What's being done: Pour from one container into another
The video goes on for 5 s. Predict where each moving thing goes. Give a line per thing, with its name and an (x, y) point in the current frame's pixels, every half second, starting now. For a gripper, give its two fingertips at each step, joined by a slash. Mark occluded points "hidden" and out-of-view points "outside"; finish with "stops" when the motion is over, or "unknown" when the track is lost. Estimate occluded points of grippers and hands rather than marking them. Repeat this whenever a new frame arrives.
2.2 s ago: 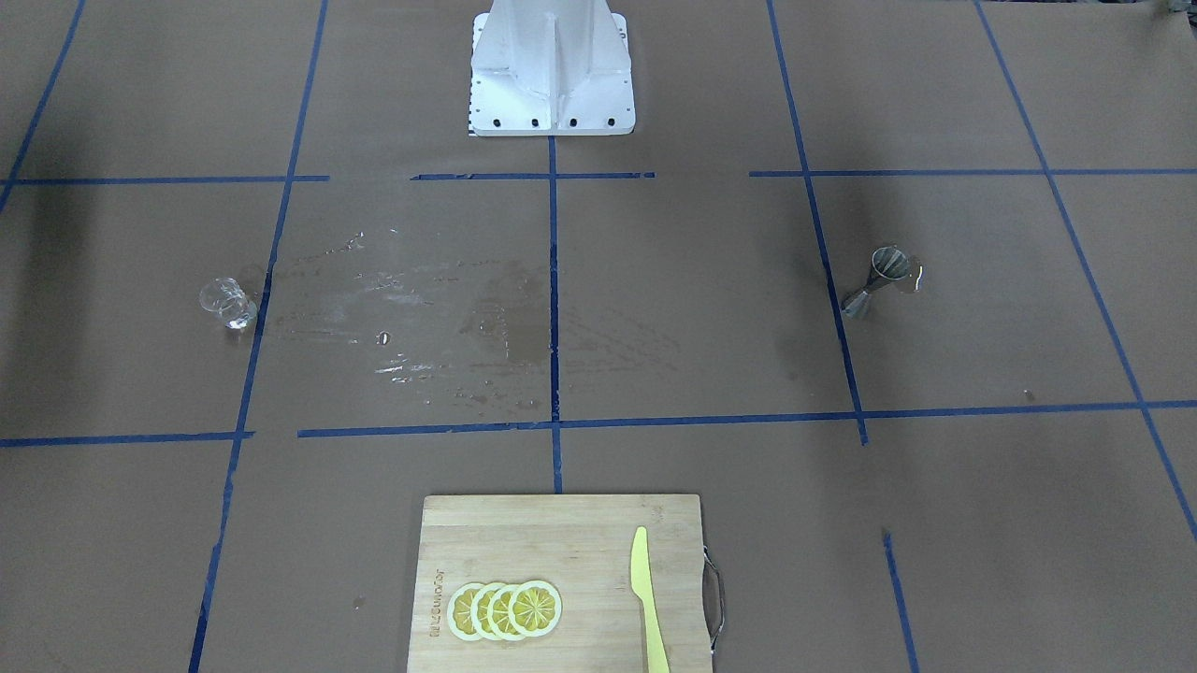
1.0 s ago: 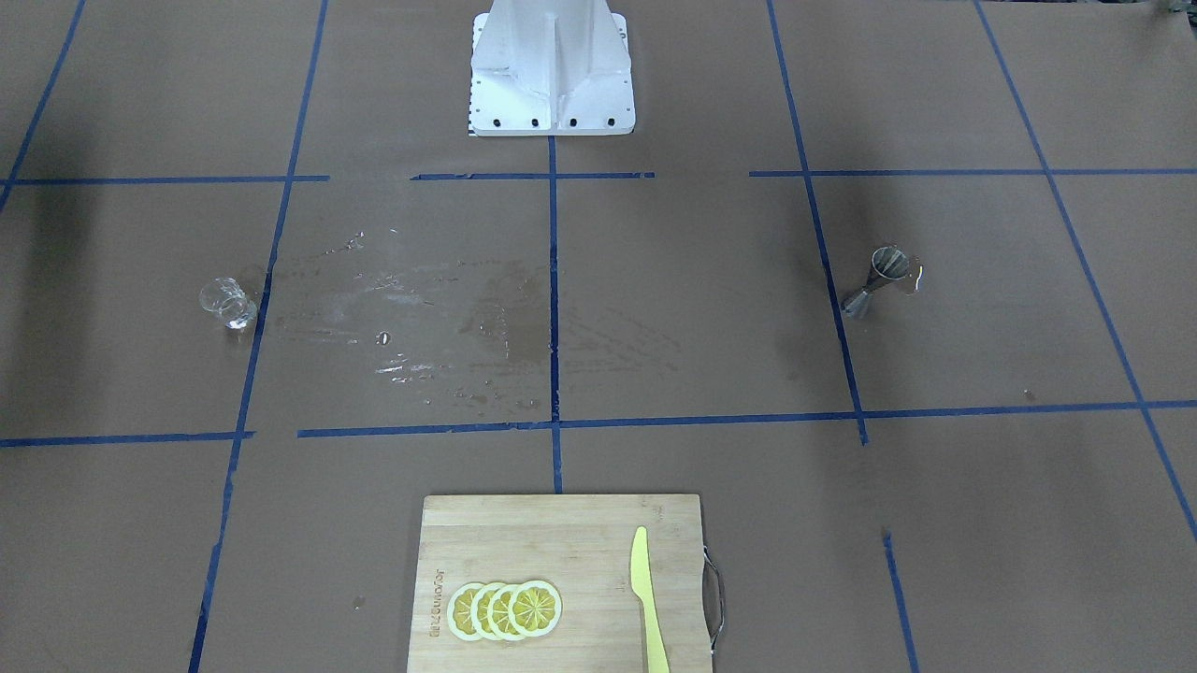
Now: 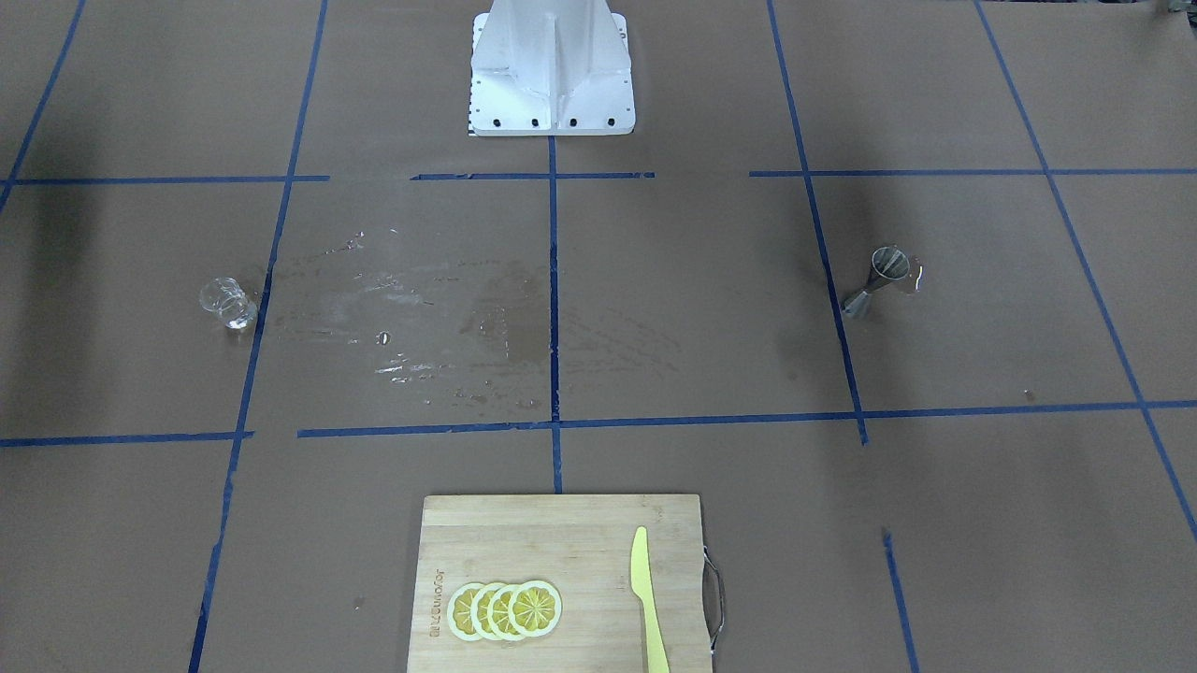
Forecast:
robot's left gripper: outside outside (1139, 291)/(1067, 269) (1010, 272)/(945, 254) (960, 248)/(901, 239) (961, 229)/(902, 225) (939, 228)/(878, 226) (915, 249)/(854, 249) (904, 263)/(844, 265) (902, 274)/(845, 277) (902, 279)/(846, 282)

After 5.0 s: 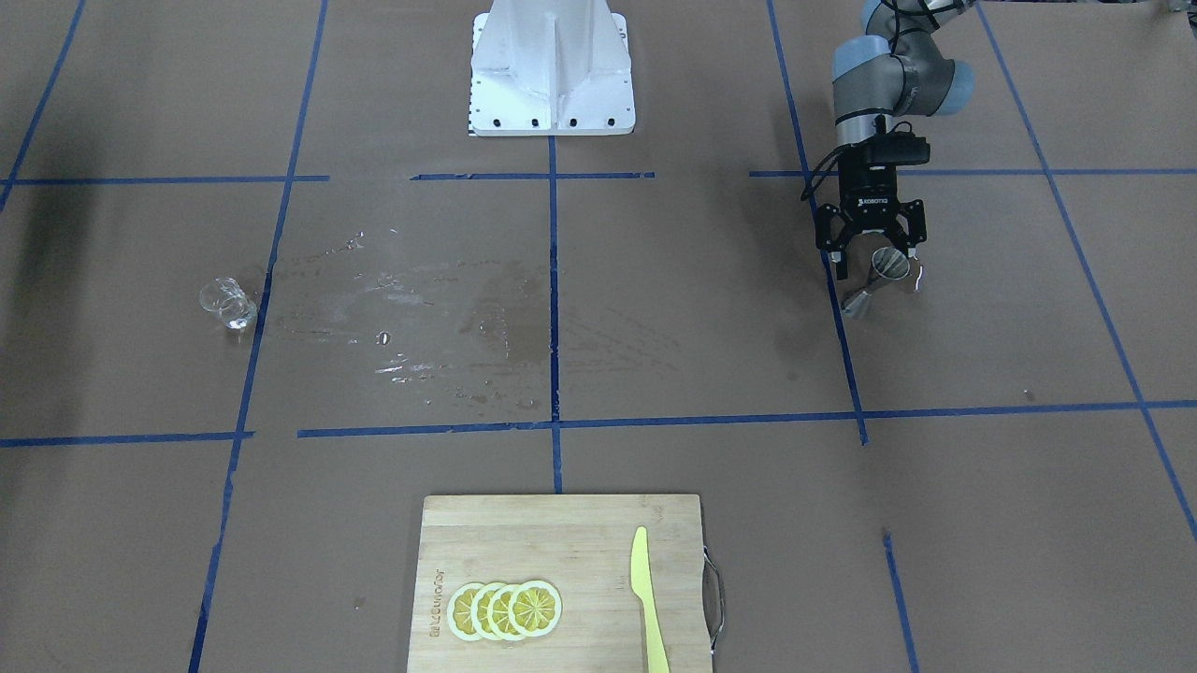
steel double-cone jigger: (877, 279) (877, 279) (877, 279) (877, 279) (879, 283) (880, 288) (882, 289) (885, 286) (902, 278) (909, 275) (913, 273)
robot's left gripper: (902, 279)/(845, 281) (912, 290)/(854, 295) (907, 297)/(853, 302) (900, 303)/(861, 306) (879, 307)/(864, 308) (880, 306)/(865, 307) (880, 304)/(866, 305) (884, 303)/(871, 303) (902, 297)/(888, 297) (911, 293)/(897, 293) (912, 291)/(898, 291)

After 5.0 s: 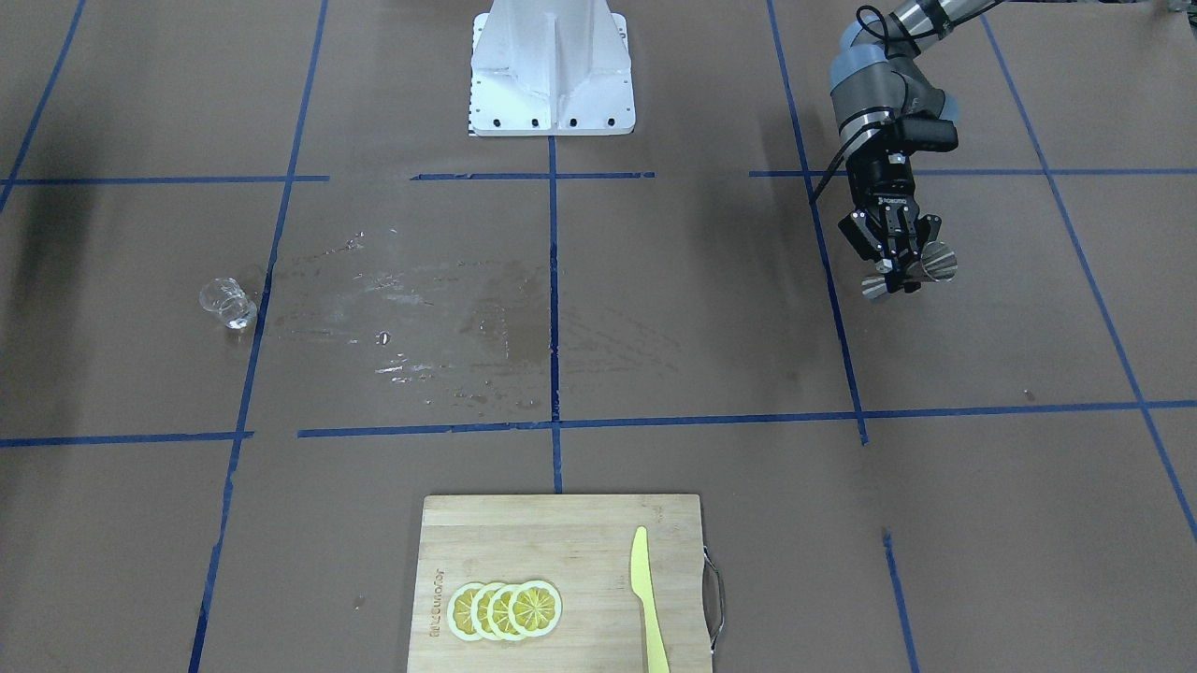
steel double-cone jigger: (913, 273) (913, 273) (913, 273) (913, 274) (914, 275) (913, 274) (903, 273) (869, 277) (842, 282) stops
robot's left gripper: (912, 292)/(898, 291) (912, 291)/(898, 291) (913, 292)/(899, 292) (913, 292)/(899, 292) (917, 292)/(898, 292) (916, 293)/(902, 293) (907, 291)/(892, 291) (865, 294)/(850, 294) (839, 300)/(824, 300) stops
robot's right gripper: outside outside outside outside outside outside outside outside (157, 312)/(88, 342) (236, 255)/(173, 277) (254, 241)/(186, 252)

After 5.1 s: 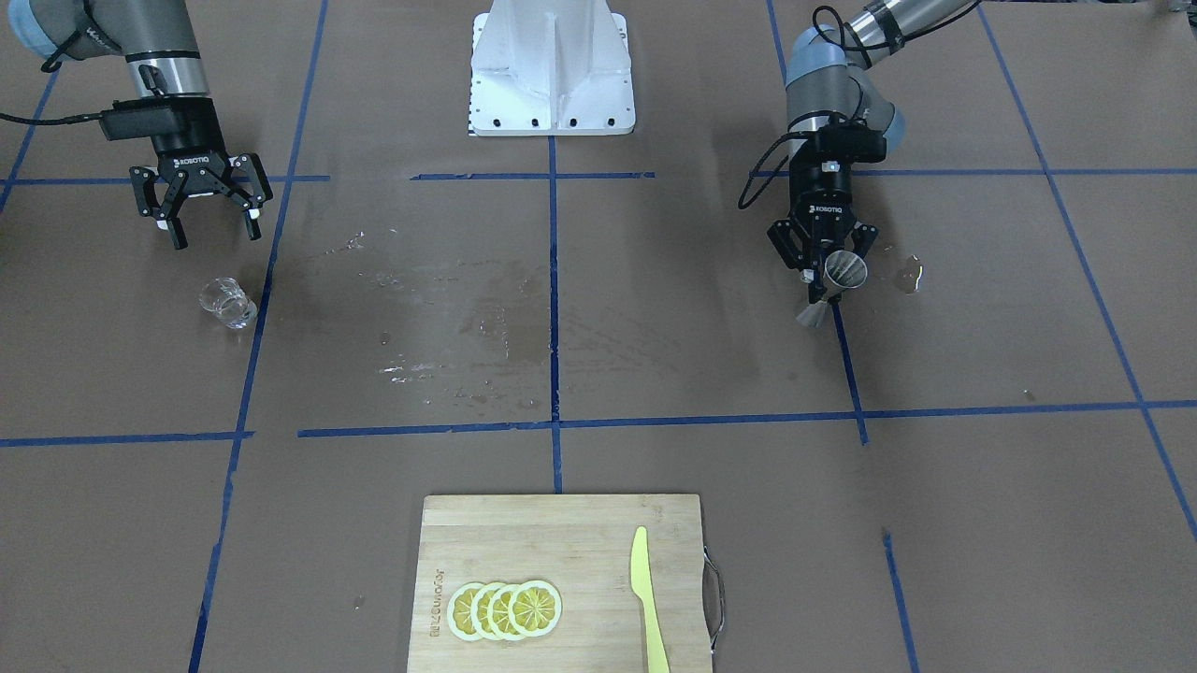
steel double-cone jigger: (834, 286) (834, 288) (834, 288) (834, 288) (834, 288) (832, 288) (821, 288) (795, 287) (734, 285) (677, 291) (638, 299)
clear glass measuring cup: (228, 303) (228, 303) (228, 303) (228, 303) (230, 303) (234, 303) (243, 303) (268, 307) (331, 321) (389, 308) (427, 295)
robot's left gripper: (834, 304)/(818, 303) (833, 305)/(818, 304) (835, 306)/(819, 306) (834, 306)/(819, 306) (833, 306)/(818, 306) (832, 306)/(816, 305) (829, 306)/(813, 305) (800, 304)/(784, 303) (739, 300)/(722, 299) (687, 313)/(671, 311) (646, 319)/(631, 316)
robot's right gripper: (257, 240)/(188, 249) (276, 262)/(207, 266) (285, 274)/(218, 277) (278, 289)/(211, 291) (274, 312)/(211, 312) (262, 320)/(221, 320) (263, 319)/(226, 319) (283, 325)/(244, 327) (353, 348)/(310, 349) (418, 325)/(372, 326) (462, 299)/(415, 299)

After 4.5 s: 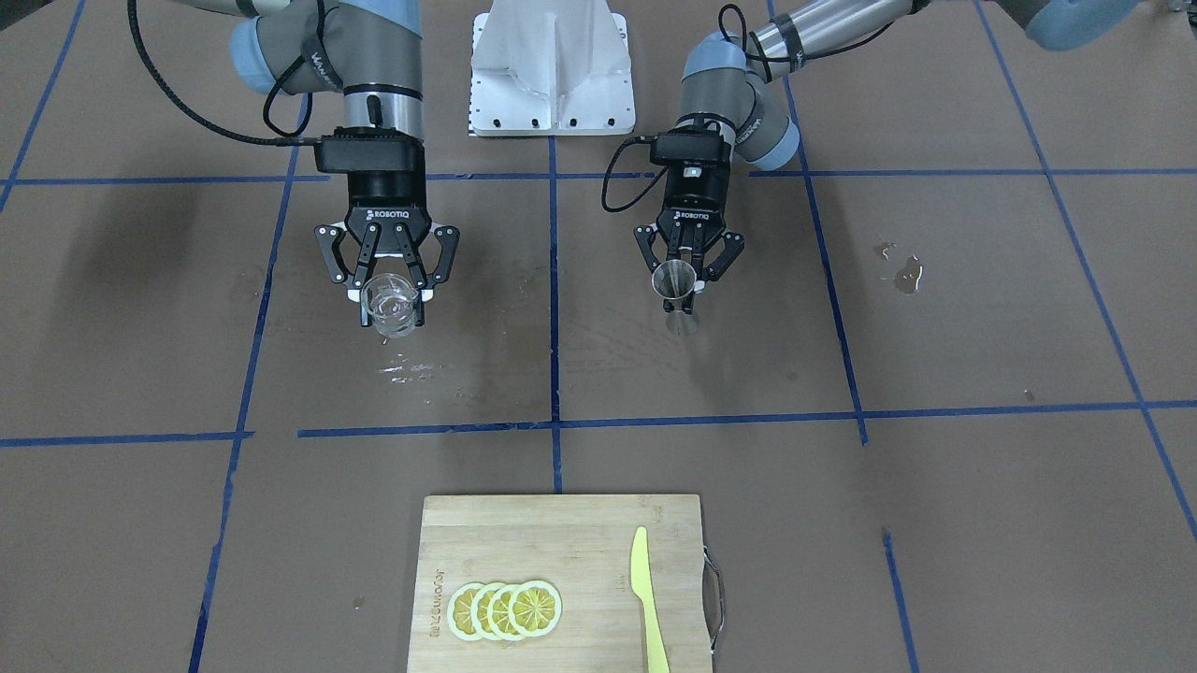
steel double-cone jigger: (675, 292) (637, 300) (598, 308) (581, 310) (574, 309) (567, 309) (561, 308) stops
clear glass measuring cup: (391, 307) (428, 295) (465, 283) (481, 282) (488, 286) (494, 291) (498, 289) (499, 285) stops
robot's left gripper: (685, 313)/(669, 312) (645, 319)/(630, 316) (608, 328)/(593, 326) (587, 328)/(572, 326) (581, 326)/(566, 323) (579, 326)/(564, 323) (572, 328)/(558, 325) stops
robot's right gripper: (419, 324)/(373, 324) (463, 298)/(416, 298) (490, 293)/(442, 292) (503, 303)/(456, 302) (509, 311)/(463, 309) (512, 312)/(467, 310) (516, 309)/(472, 307) (518, 306)/(474, 303) (515, 304)/(474, 301) stops

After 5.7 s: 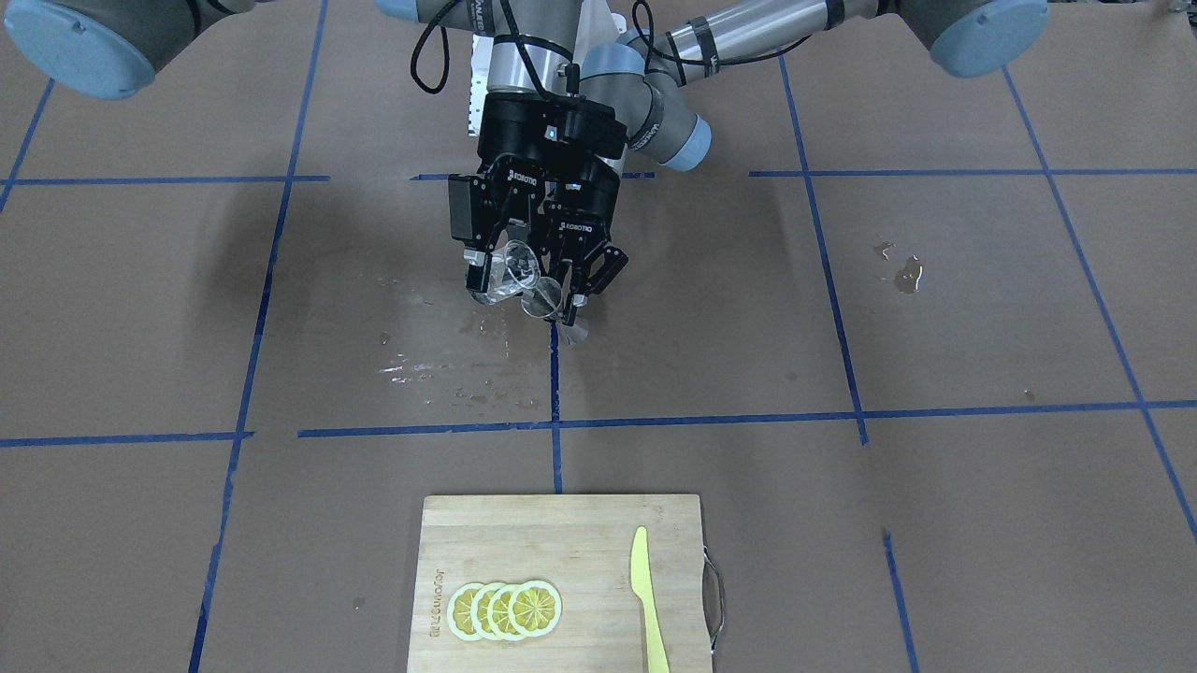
steel double-cone jigger: (552, 308) (552, 308) (552, 308) (552, 308) (552, 308) (552, 308) (552, 308) (552, 308) (563, 305) (588, 298) (612, 292)
clear glass measuring cup: (503, 273) (505, 270) (507, 268) (509, 265) (509, 264) (508, 263) (507, 261) (507, 257) (478, 257) (412, 263) (352, 269)
robot's left gripper: (566, 326)/(552, 323) (566, 326)/(552, 323) (565, 326)/(551, 323) (564, 325)/(550, 323) (564, 325)/(550, 323) (564, 325)/(550, 323) (564, 325)/(549, 323) (564, 325)/(549, 322) (564, 324)/(550, 321) (575, 315)/(560, 312) (632, 312)/(615, 309)
robot's right gripper: (513, 292)/(481, 289) (513, 289)/(484, 287) (511, 287)/(485, 285) (515, 283)/(492, 281) (514, 282)/(493, 280) (511, 281)/(493, 280) (510, 279)/(494, 278) (509, 275)/(492, 274) (514, 275)/(487, 273) (457, 273)/(411, 272) (367, 293)/(315, 294)

